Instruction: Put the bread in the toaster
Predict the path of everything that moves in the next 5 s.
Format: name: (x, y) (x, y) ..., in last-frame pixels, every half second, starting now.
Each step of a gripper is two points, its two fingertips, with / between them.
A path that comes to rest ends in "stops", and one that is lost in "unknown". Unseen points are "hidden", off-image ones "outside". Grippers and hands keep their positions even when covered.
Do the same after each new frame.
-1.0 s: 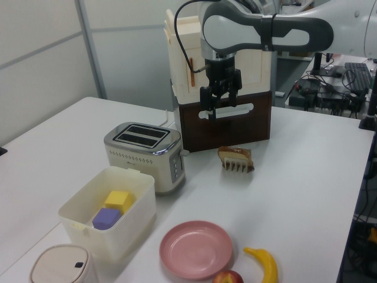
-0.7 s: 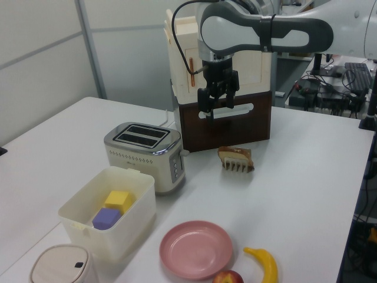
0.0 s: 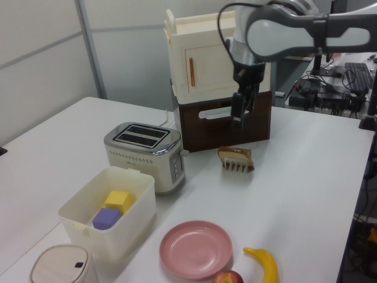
slice of bread: (236, 158) (236, 158) (236, 158) (236, 158) (236, 158) (236, 158) (235, 156) (233, 142) (234, 147) (239, 154) (239, 154)
metal toast rack: (237, 161) (237, 161) (237, 161) (237, 161) (237, 161) (237, 161) (237, 160) (235, 148) (236, 152) (241, 157) (241, 157)
gripper: (249, 110)/(239, 126) (256, 123)/(253, 142) (258, 137)/(256, 158) (251, 152)/(250, 173) (244, 147)/(243, 163) (244, 154)/(244, 166) (244, 153)/(244, 156) (241, 134)/(240, 137) (244, 147)/(244, 149) (248, 147)/(247, 155) (249, 143)/(247, 157)

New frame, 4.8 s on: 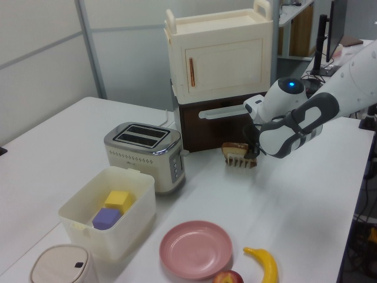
slice of bread: (239, 154) (239, 153) (240, 151) (241, 149) (231, 132) (205, 116) (173, 111) (146, 118) (136, 117) (136, 123) (140, 136)
gripper: (249, 144)/(247, 157) (249, 144)/(248, 153) (251, 138)/(249, 150) (253, 142)/(252, 145) (245, 127)/(245, 129) (218, 114)/(217, 116) (181, 96)/(179, 98) (156, 116)/(154, 117) (147, 114)/(145, 115) (147, 121)/(145, 122) (154, 118)/(141, 126)

